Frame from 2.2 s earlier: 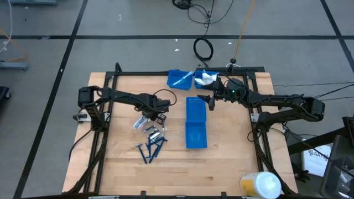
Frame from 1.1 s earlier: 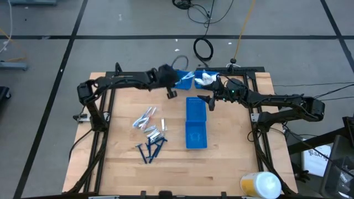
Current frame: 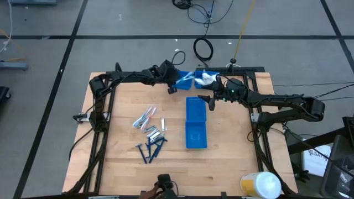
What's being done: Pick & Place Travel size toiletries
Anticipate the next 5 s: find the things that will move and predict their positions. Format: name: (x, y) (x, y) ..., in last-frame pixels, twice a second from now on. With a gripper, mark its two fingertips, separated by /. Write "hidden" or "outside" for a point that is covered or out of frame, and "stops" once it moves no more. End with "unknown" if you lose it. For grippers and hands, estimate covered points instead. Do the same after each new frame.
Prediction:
wrapped blue toothbrush: (143, 117) (143, 117) (143, 117) (143, 117) (142, 116) (149, 111) (166, 92) (176, 77) (183, 71) (186, 70) (183, 72)
robot's left gripper: (176, 77)/(177, 80) (161, 74)/(166, 82) (141, 107)/(146, 113) (138, 113)/(144, 118) (140, 113)/(143, 115) (152, 108)/(152, 108) (174, 90)/(174, 90) (178, 76)/(178, 76) (184, 65)/(184, 65) (187, 68)/(187, 68) (183, 73)/(183, 73)

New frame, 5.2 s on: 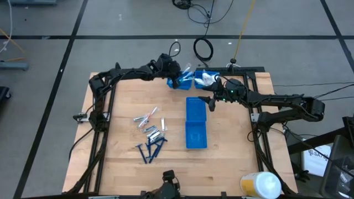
wrapped red toothbrush: (148, 118) (148, 118) (148, 118) (148, 118) (148, 118) (148, 118) (148, 118) (148, 118) (148, 118) (148, 118) (158, 108)
robot's left gripper: (183, 74)/(183, 75) (184, 77)/(184, 77) (183, 76)/(183, 77) (181, 74)/(183, 78) (179, 71)/(183, 80) (159, 97)/(163, 106) (147, 112)/(152, 119) (145, 114)/(150, 121) (144, 112)/(150, 118) (146, 116)/(149, 119) (159, 109)/(159, 110)

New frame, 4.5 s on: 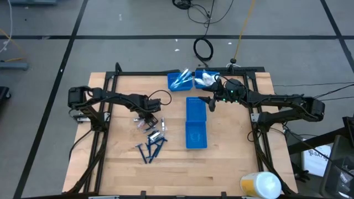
wrapped red toothbrush: (148, 118) (158, 108) (174, 92) (182, 76) (181, 77) (179, 77) (180, 78) (182, 80) stops
robot's left gripper: (146, 116)/(149, 119) (159, 109)/(159, 110) (172, 93)/(172, 94) (183, 70)/(184, 71) (183, 75)/(183, 76) (181, 78)/(181, 78) (180, 78)/(182, 81) (179, 71)/(184, 78) (160, 80)/(165, 88) (141, 109)/(145, 116) (133, 117)/(136, 122)

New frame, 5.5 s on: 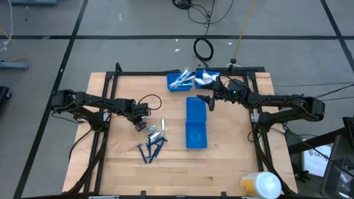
small white tube: (142, 118) (159, 109) (178, 102) (190, 104) (194, 104) (195, 104) (200, 102) (201, 104) (198, 107) (196, 108) (195, 109)
robot's left gripper: (138, 119)/(139, 121) (155, 111)/(155, 112) (180, 102)/(180, 104) (192, 105)/(192, 107) (196, 106)/(196, 108) (196, 104)/(196, 106) (188, 91)/(191, 99) (178, 86)/(183, 94) (177, 87)/(181, 95) (171, 95)/(174, 103) (149, 116)/(152, 122)
robot's right gripper: (197, 94)/(200, 86) (197, 97)/(198, 89) (195, 105)/(196, 96) (195, 106)/(195, 97) (195, 107)/(195, 99) (195, 104)/(195, 103) (196, 103)/(196, 102) (198, 105)/(198, 104) (196, 107)/(197, 104) stops

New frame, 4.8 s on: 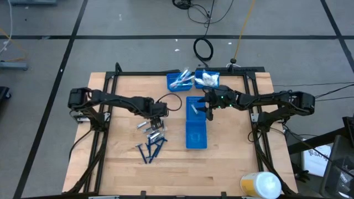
small white tube: (143, 124) (143, 124) hidden hidden hidden (175, 102) (186, 104) (188, 104) stops
robot's left gripper: (154, 111)/(157, 118) (138, 119)/(141, 125) (134, 126)/(136, 130) (138, 127)/(138, 129) (155, 113)/(155, 113) (178, 103)/(178, 103) (190, 105)/(190, 106) (191, 106)/(191, 107) stops
robot's right gripper: (196, 108)/(197, 102) (196, 108)/(197, 102) (196, 108)/(197, 102) (196, 108)/(197, 102) (195, 106)/(196, 100) (191, 105)/(191, 99) (190, 109)/(190, 101) (189, 108)/(189, 101) (189, 109)/(189, 102) (188, 108)/(188, 103) (188, 105)/(188, 105)

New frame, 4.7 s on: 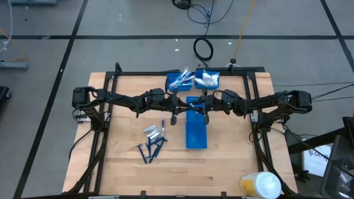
small white tube: (188, 106) (189, 106) (191, 104) (195, 104) (198, 107) (197, 115) (195, 119) stops
robot's left gripper: (192, 108)/(191, 109) (191, 107)/(191, 108) (191, 105)/(191, 106) (182, 92)/(186, 100) (179, 88)/(184, 96) (179, 89)/(184, 97) (171, 109)/(174, 116) (158, 118)/(165, 122) (147, 113)/(154, 117) (147, 117)/(154, 120) (160, 118)/(166, 123)
robot's right gripper: (188, 106)/(188, 104) (188, 105)/(188, 105) (188, 104)/(188, 103) (193, 103)/(193, 103) (195, 106)/(196, 105) (195, 108)/(195, 104) stops

